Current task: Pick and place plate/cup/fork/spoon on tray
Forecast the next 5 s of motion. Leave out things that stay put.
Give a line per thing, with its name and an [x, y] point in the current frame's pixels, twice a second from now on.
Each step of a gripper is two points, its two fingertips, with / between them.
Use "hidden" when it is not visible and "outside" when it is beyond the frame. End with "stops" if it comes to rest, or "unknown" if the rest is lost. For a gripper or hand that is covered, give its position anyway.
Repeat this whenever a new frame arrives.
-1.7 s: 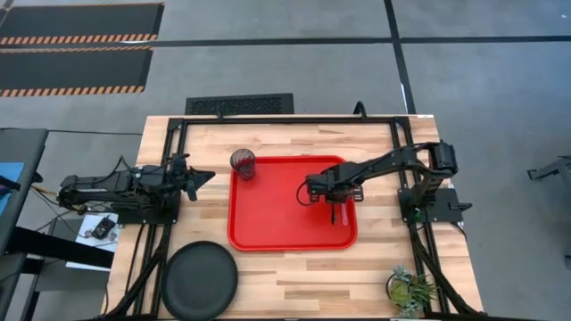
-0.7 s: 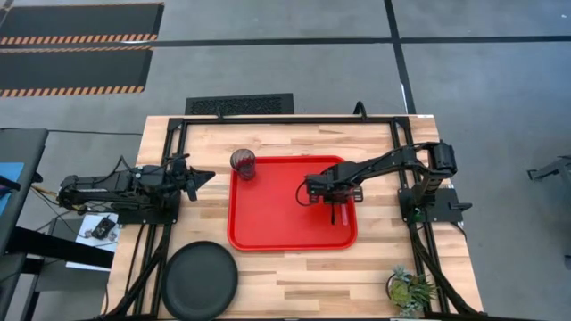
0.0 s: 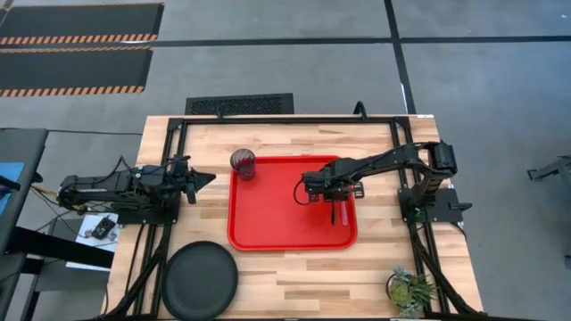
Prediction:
robot's left gripper: [216, 176]/[216, 176] [217, 184]/[217, 184] [216, 196]/[216, 196] [220, 192]/[220, 192] [221, 213]/[221, 213] [207, 241]/[208, 241] [198, 248]/[200, 253] [197, 248]/[198, 254] [201, 243]/[202, 251] [200, 241]/[201, 250] [201, 238]/[202, 247]
robot's right gripper: [332, 199]/[337, 198] [311, 193]/[311, 193] [274, 197]/[274, 197] [293, 193]/[293, 193] [313, 198]/[313, 198] [309, 191]/[309, 191] stops

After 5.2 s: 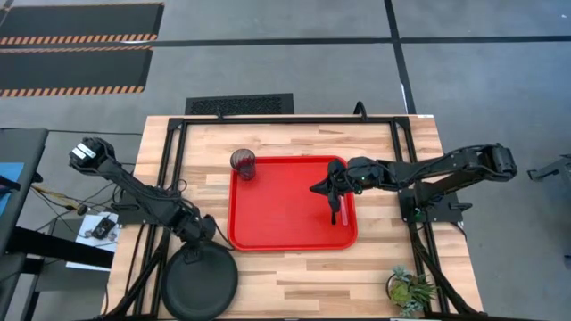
black round plate: [200, 281] [224, 273] [251, 240] [277, 201] [286, 202] [282, 202] [284, 201] [284, 201] [287, 202] stops
robot's left gripper: [200, 242]/[200, 246] [203, 251]/[203, 251] [233, 224]/[233, 224] [249, 205]/[249, 205] [256, 210]/[256, 210] [250, 210]/[250, 210] [253, 210]/[253, 210] [255, 211]/[255, 211] stops
robot's right gripper: [309, 189]/[309, 189] [309, 189]/[309, 189] [310, 194]/[310, 193] [311, 189]/[311, 189] [313, 193]/[314, 192] [332, 192]/[332, 192] stops

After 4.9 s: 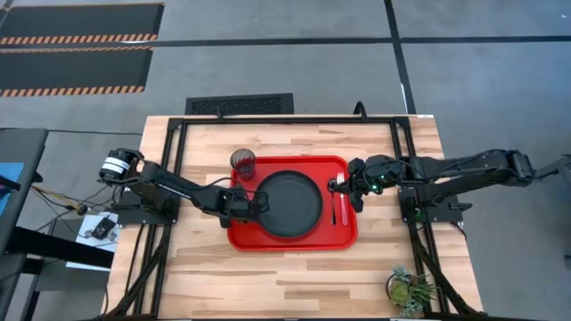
robot's left gripper: [256, 213]/[258, 212] [258, 212]/[259, 211] [252, 209]/[254, 209] [251, 199]/[251, 199] [247, 196]/[247, 196] [235, 185]/[235, 185] [229, 179]/[229, 179] [226, 179]/[226, 179] [220, 177]/[220, 177] [222, 178]/[222, 179] [222, 173]/[222, 173]
robot's right gripper: [333, 190]/[333, 189] [333, 190]/[333, 189] [333, 190]/[333, 189] [333, 189]/[333, 188] [333, 177]/[333, 176] [326, 178]/[326, 178] [335, 172]/[335, 172] [348, 174]/[348, 174] [358, 177]/[358, 177] [360, 181]/[360, 181] [358, 182]/[358, 181]

